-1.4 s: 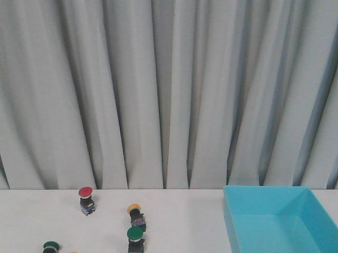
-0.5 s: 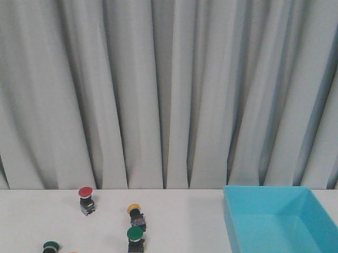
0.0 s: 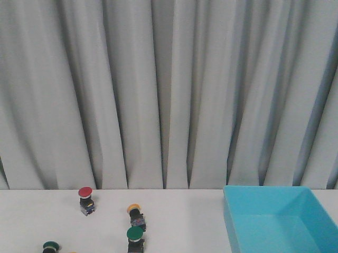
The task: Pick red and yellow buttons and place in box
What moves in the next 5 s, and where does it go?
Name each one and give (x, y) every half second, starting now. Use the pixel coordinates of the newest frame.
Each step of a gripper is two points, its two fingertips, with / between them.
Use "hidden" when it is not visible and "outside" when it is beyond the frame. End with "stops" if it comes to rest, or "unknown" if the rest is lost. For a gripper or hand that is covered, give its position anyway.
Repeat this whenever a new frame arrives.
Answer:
red push button: hidden hidden hidden hidden hidden hidden hidden hidden (181, 186) (206, 193) (209, 199)
robot's left gripper: outside outside (15, 159)/(45, 160) (93, 217)/(116, 224) outside outside outside (115, 241)/(126, 247) (178, 179)/(187, 183) (203, 195)/(213, 201) (203, 200)/(214, 204)
robot's right gripper: outside outside (293, 203)/(334, 194) (296, 219)/(334, 210) (299, 229)/(335, 221) (299, 230)/(334, 223) (299, 231)/(334, 223) (274, 241)/(299, 213) (205, 236)/(224, 199) (193, 226)/(212, 190) (197, 216)/(207, 198)

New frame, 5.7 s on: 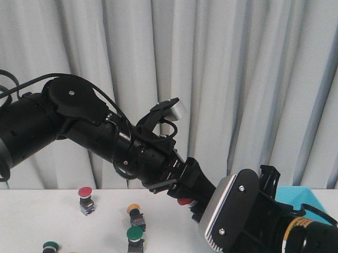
red push button: (205, 207) (206, 208) (281, 147) (276, 199) hidden (264, 251) stops
robot's left gripper: (199, 193)/(215, 199) (172, 133)/(188, 143) (65, 91)/(65, 91) (69, 151)/(69, 151) (70, 151)/(70, 151) (59, 148)/(61, 149) (47, 143)/(77, 155) (62, 209)/(87, 224) (56, 243)/outside outside outside
robot's right gripper: (198, 216)/(207, 200) (200, 222)/(208, 206) (270, 139)/(285, 135) (268, 216)/(280, 214) outside (258, 231)/(279, 228) (271, 182)/(294, 180) (258, 159)/(283, 150) (252, 158)/(277, 148) stops

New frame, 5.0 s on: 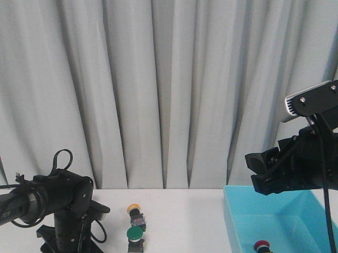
yellow push button: hidden hidden (109, 194) (153, 163) (157, 178) (165, 181) (171, 172) (181, 162) (192, 151) (246, 123) (268, 183)
robot's left gripper: outside outside (97, 193)/(110, 196) (141, 160)/(151, 161) (148, 172)/(157, 173) (160, 177)/(170, 177) (164, 168)/(174, 167) (168, 159)/(179, 157) (154, 120)/(168, 123) (67, 109)/(67, 109) (60, 115)/(60, 115)
robot's right gripper: (252, 160)/(277, 150) (253, 161)/(277, 151) (230, 171)/(249, 149) (182, 212)/(198, 172) (175, 203)/(193, 164) (174, 199)/(192, 161) (177, 191)/(188, 167) (176, 189)/(187, 166) (176, 192)/(188, 169) (249, 142)/(266, 132) (285, 210)/(301, 208)

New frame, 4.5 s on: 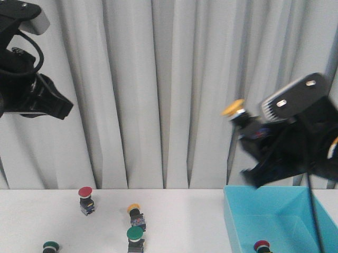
yellow push button: (246, 123) (268, 183) (290, 244) (286, 247) (282, 250) (280, 251) stops
robot's left gripper: (67, 109)/(67, 109) (60, 115)/(60, 115) (60, 117)/(60, 117) (62, 117)/(62, 117) (68, 108)/(68, 108) (72, 99)/(72, 99) (76, 89)/(76, 89) (77, 88)/(77, 88) outside outside outside
robot's right gripper: (249, 142)/(266, 132) (285, 210)/(301, 208) outside outside (294, 183)/(319, 183) outside outside stops

